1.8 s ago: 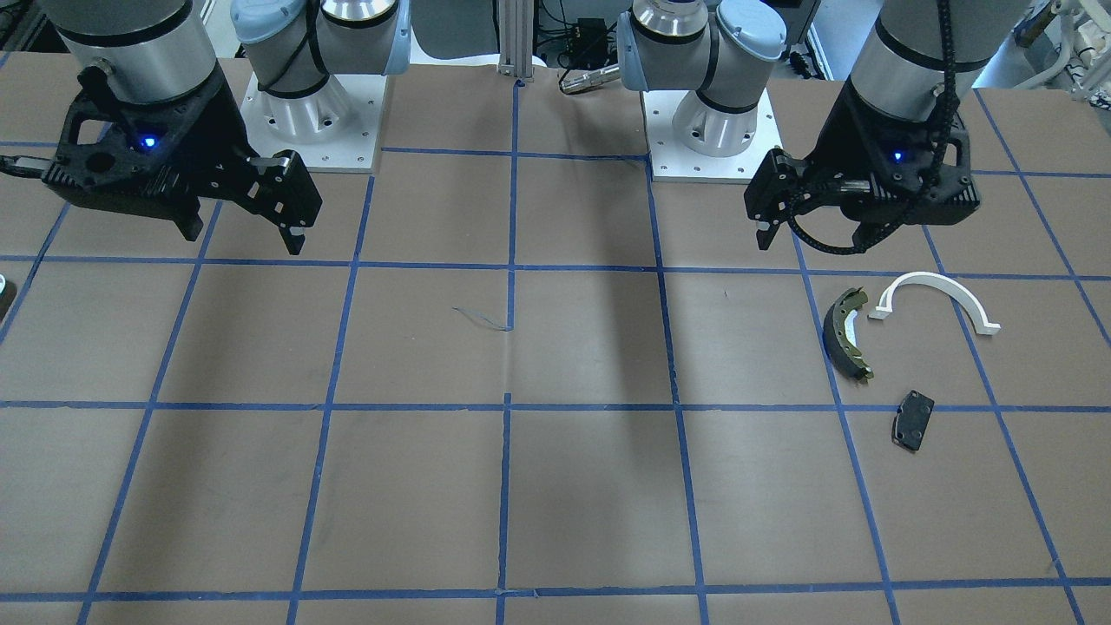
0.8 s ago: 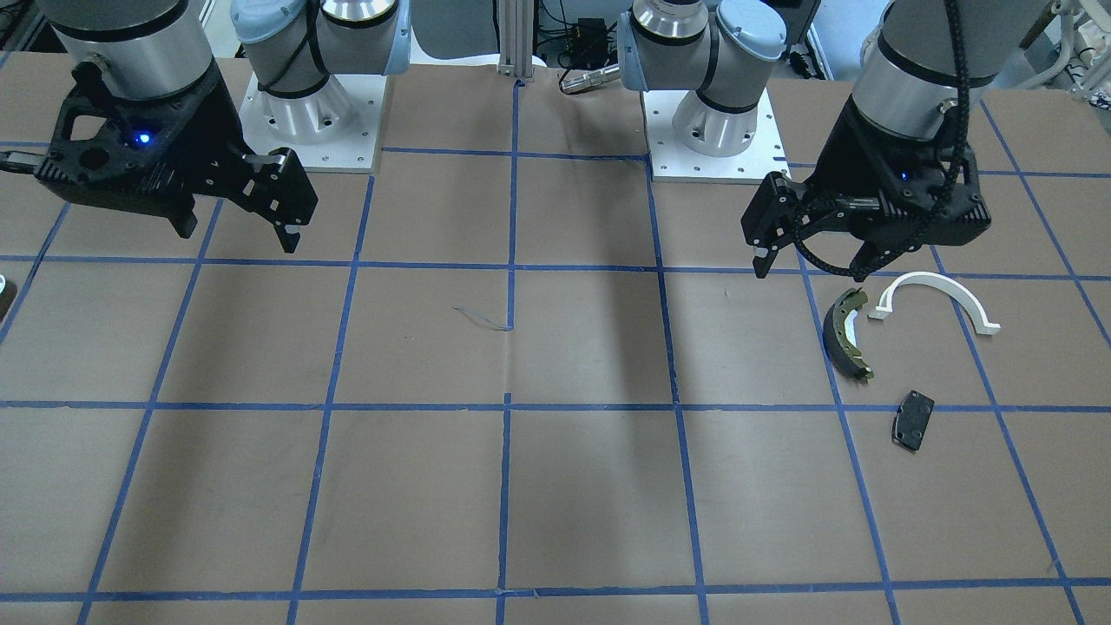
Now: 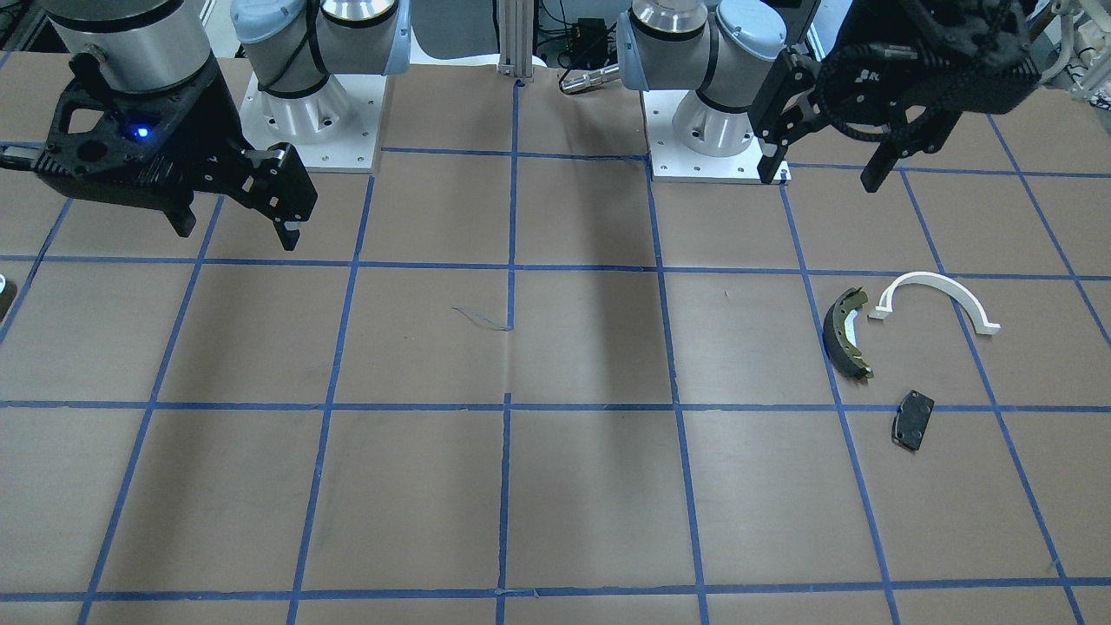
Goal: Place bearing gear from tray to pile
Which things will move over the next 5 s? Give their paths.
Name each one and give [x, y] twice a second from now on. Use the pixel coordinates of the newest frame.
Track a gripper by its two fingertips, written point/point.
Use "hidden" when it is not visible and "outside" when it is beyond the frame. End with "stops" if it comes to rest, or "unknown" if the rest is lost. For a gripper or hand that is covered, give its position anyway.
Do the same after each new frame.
robot's left gripper: [860, 205]/[767, 197] [869, 282]/[778, 277] [826, 304]/[743, 298] [814, 290]/[732, 284] [788, 277]/[708, 269] [780, 277]/[700, 268] [782, 263]/[701, 254] [790, 257]/[709, 249] [791, 248]/[709, 240] [786, 240]/[704, 231] [787, 238]/[707, 230]
robot's right gripper: [289, 241]/[194, 228] [281, 247]/[183, 237] [133, 253]/[24, 257] outside outside outside outside outside outside outside [0, 358]/outside

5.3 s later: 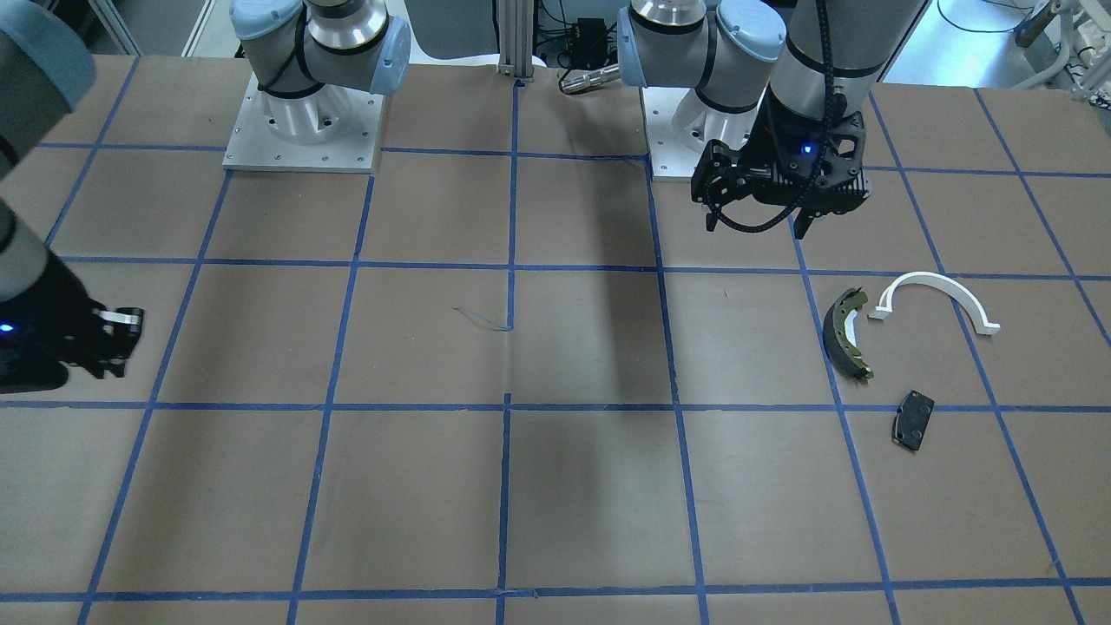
small black bearing gear: hidden hidden hidden [555, 414] [563, 425] [571, 435] [575, 441] [575, 441] [575, 441] hidden hidden
robot's left gripper: [790, 235]/[711, 228] [795, 236]/[716, 233] [795, 238]/[717, 235] [796, 239]/[717, 236] [792, 250]/[714, 248] [758, 272]/[684, 277] [694, 340]/[622, 345] [647, 400]/[581, 409] [610, 426]/[552, 445] [603, 434]/[551, 453] [579, 446]/[568, 450]
robot's right gripper: [117, 367]/[103, 368] [377, 375]/[366, 374] [525, 382]/[515, 381] [547, 392]/[504, 384] [396, 387]/[324, 380] [173, 342]/[88, 340] [7, 319]/outside outside outside outside outside

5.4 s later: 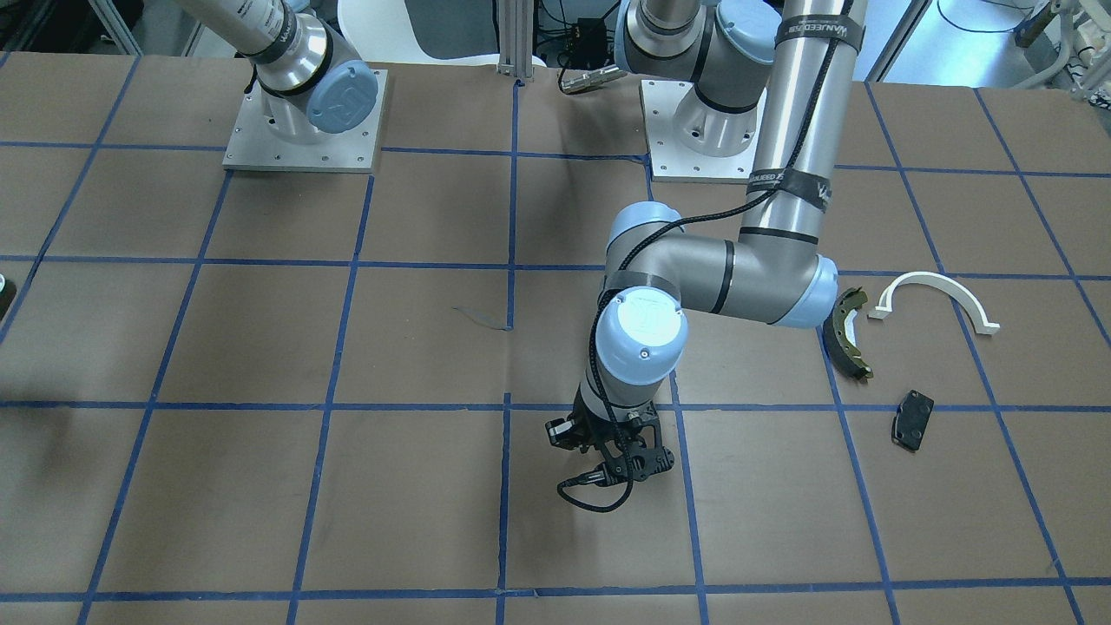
robot's left gripper: [598, 444]/[588, 446] [741, 435]/[731, 433] [846, 426]/[837, 424] [872, 423]/[854, 419] [898, 419]/[841, 408] [899, 419]/[833, 407] [841, 416]/[771, 409] [691, 407]/[624, 411] [576, 407]/[511, 412] [554, 398]/[493, 400] [554, 395]/[499, 398]
robot's right gripper: outside [40, 346]/[18, 350] [281, 358]/[262, 358] [444, 365]/[428, 362] [521, 390]/[505, 387] [530, 405]/[475, 395] [412, 353]/[327, 343] [299, 252]/[205, 251] [286, 258]/[189, 255] [284, 259]/[190, 247] [294, 261]/[203, 249]

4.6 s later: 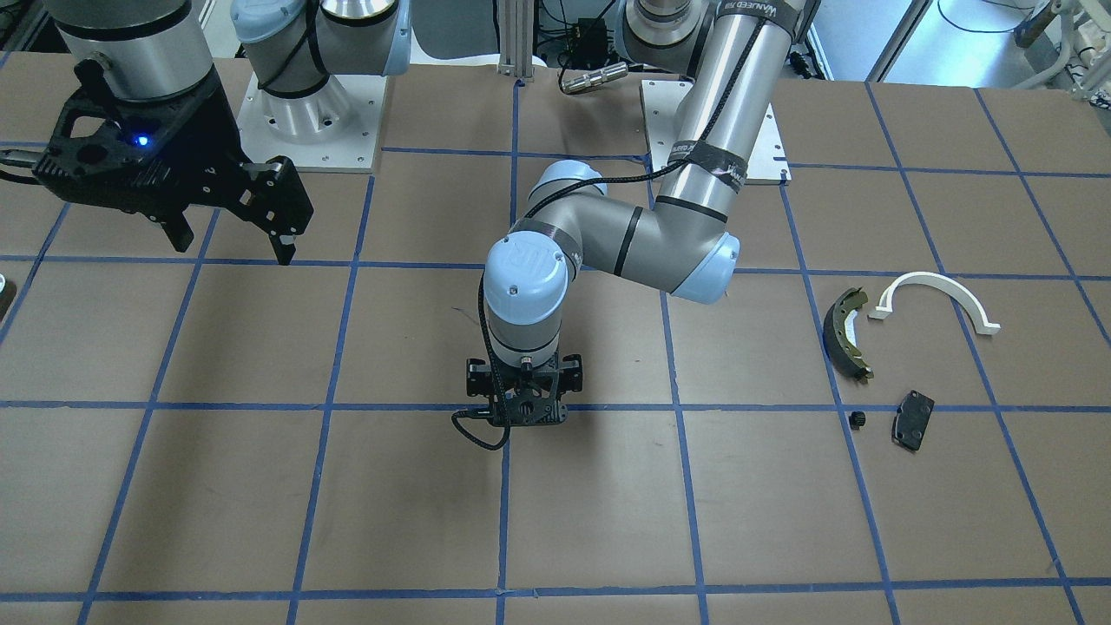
robot's left gripper: [554, 397]/[494, 400] [554, 395]/[500, 398] [536, 398]/[518, 399] [572, 393]/[556, 394] [739, 406]/[722, 404] [879, 409]/[862, 405] [930, 420]/[913, 415] [919, 425]/[902, 420] [934, 432]/[871, 415] [870, 386]/[791, 375] [813, 259]/[721, 254]

